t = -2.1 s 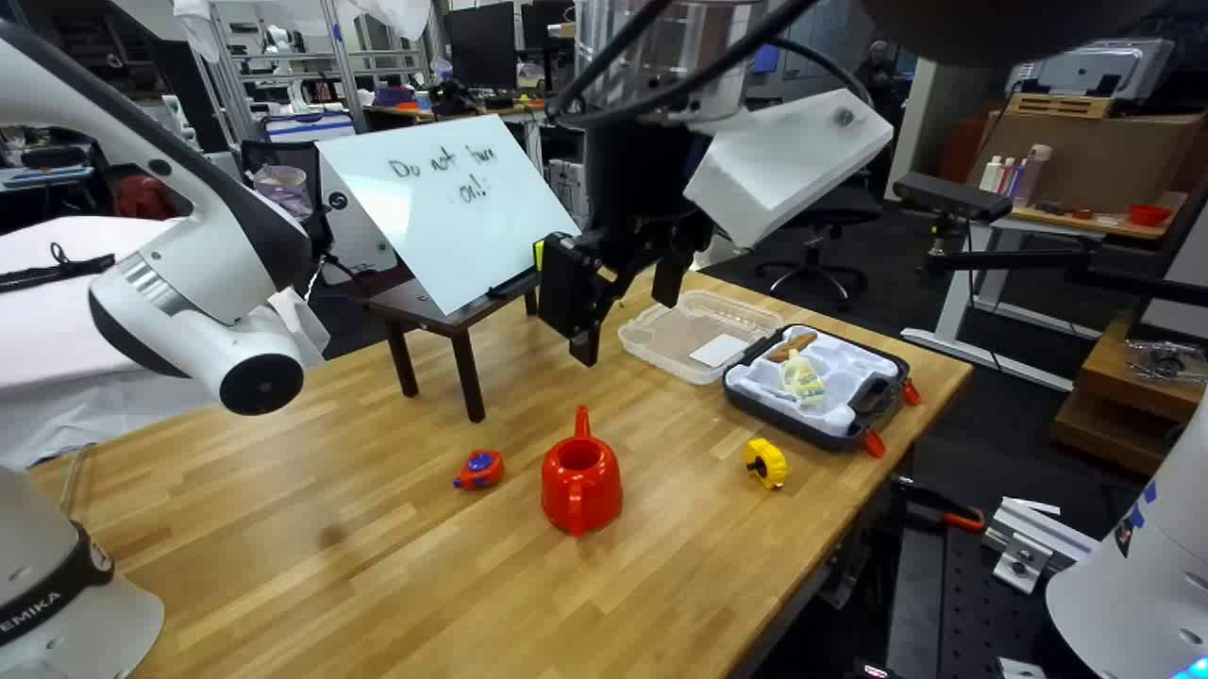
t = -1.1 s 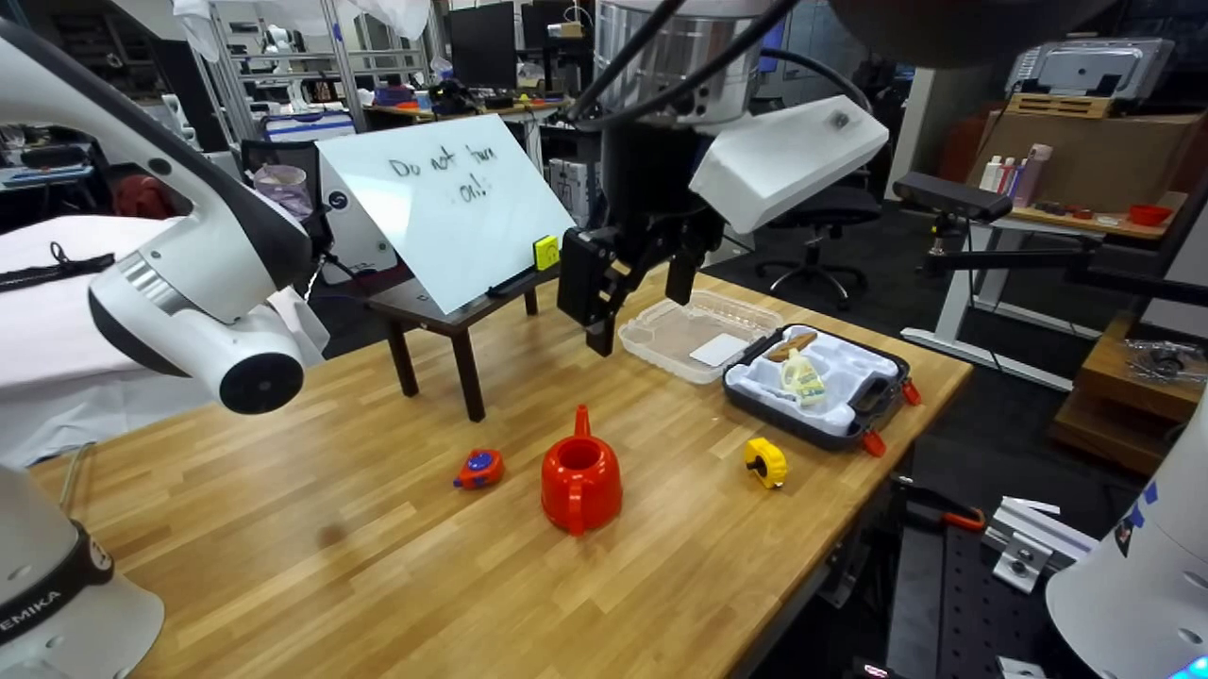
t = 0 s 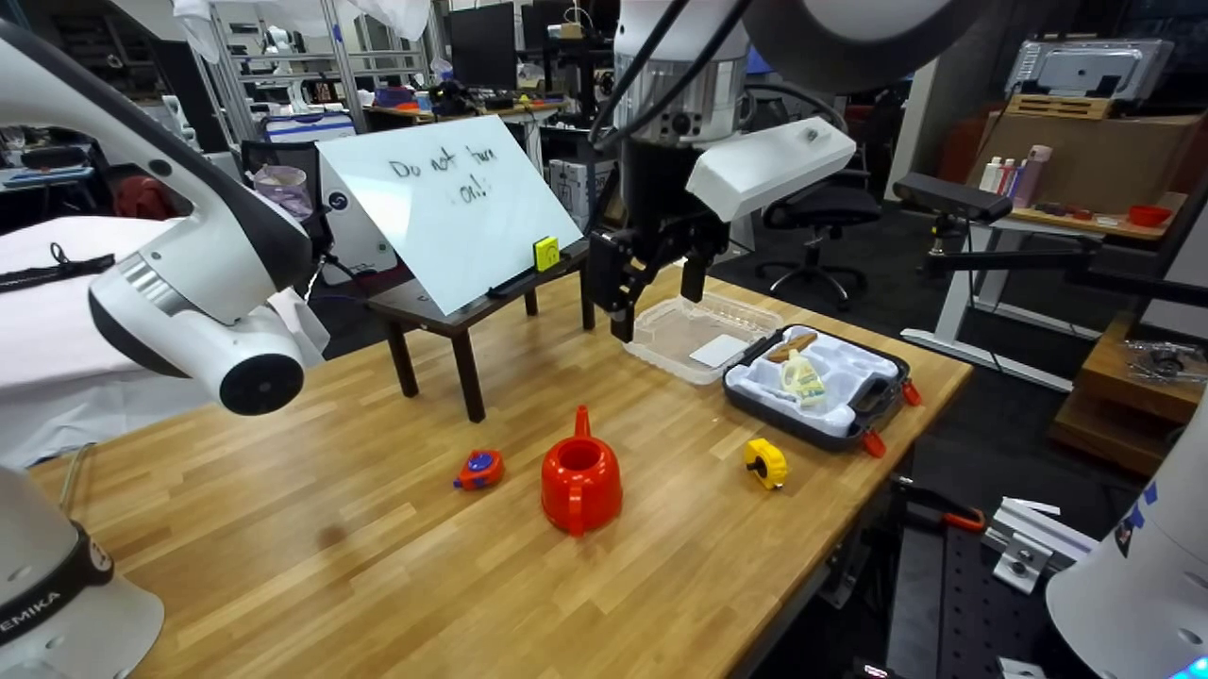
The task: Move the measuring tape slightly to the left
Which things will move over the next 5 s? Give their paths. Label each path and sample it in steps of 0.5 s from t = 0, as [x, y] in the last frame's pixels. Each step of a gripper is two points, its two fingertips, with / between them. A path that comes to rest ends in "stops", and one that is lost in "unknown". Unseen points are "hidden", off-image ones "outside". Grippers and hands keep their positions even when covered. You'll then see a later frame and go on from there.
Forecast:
gripper: [683, 295]/[622, 332] [685, 295]/[623, 330] [701, 296]/[639, 320] [727, 308]/[665, 326] [726, 310]/[663, 328] [716, 318]/[653, 337] [731, 325]/[668, 342] [760, 356]/[698, 374] [785, 387]/[720, 403] stops

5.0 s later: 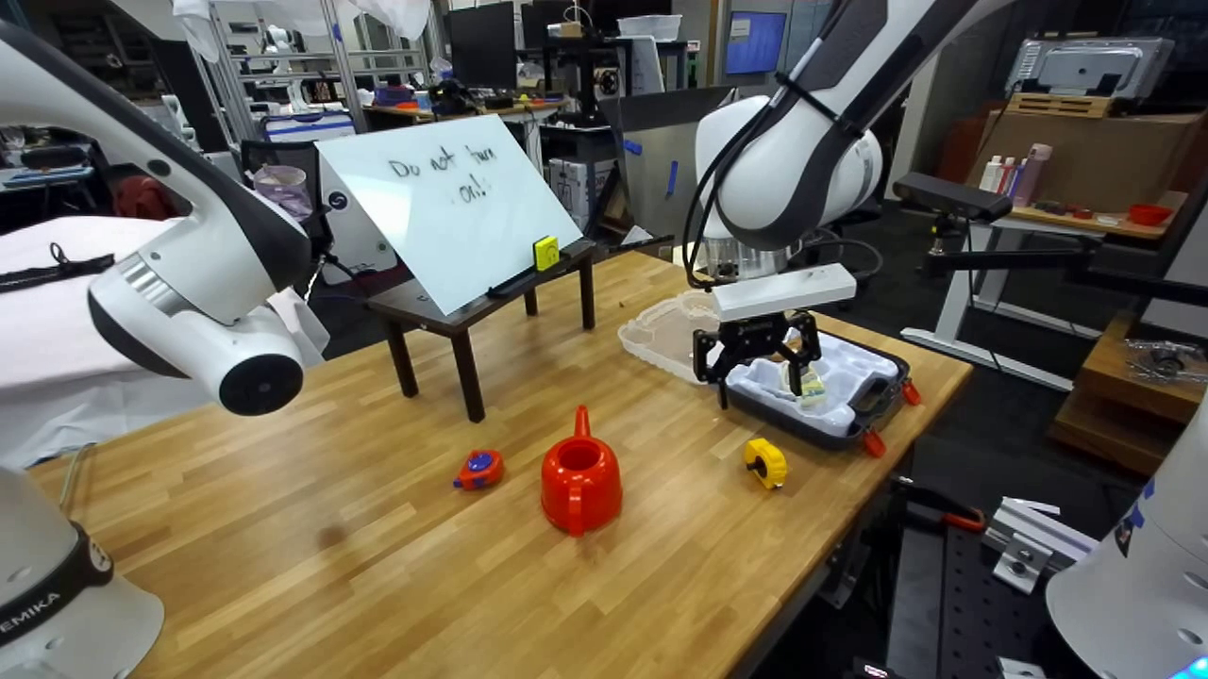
yellow measuring tape: [764, 462] [764, 462] [764, 462] [764, 462] [764, 462] [762, 463] [761, 464] [750, 462] [735, 462] [711, 478] [693, 505]
gripper: [791, 391]/[725, 404] [797, 412]/[734, 419] [797, 417]/[734, 425] [798, 420]/[735, 428] [793, 434]/[733, 443] [786, 444]/[728, 455] [771, 451]/[737, 458] [761, 453]/[743, 457] [738, 448]/[721, 451] [716, 462]/[697, 465] [698, 489]/[679, 494]

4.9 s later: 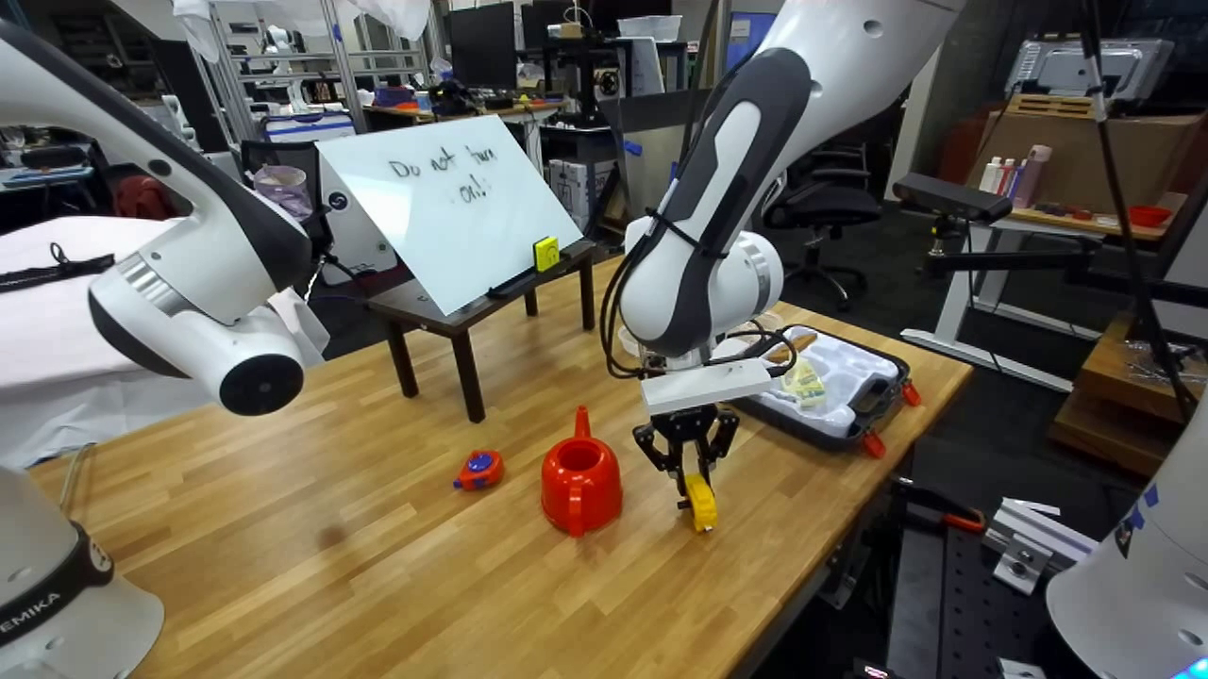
yellow measuring tape: [698, 502] [677, 516] [658, 532] [641, 553] [637, 563] stops
gripper: [704, 483]/[685, 488] [684, 498]/[663, 501] [670, 511]/[647, 512] [662, 535]/[639, 533] [652, 543]/[630, 538] [664, 552]/[644, 545] [668, 555]/[639, 546] [673, 536]/[611, 517] [686, 511]/[619, 486] [741, 483]/[671, 456] [836, 429]/[770, 408]

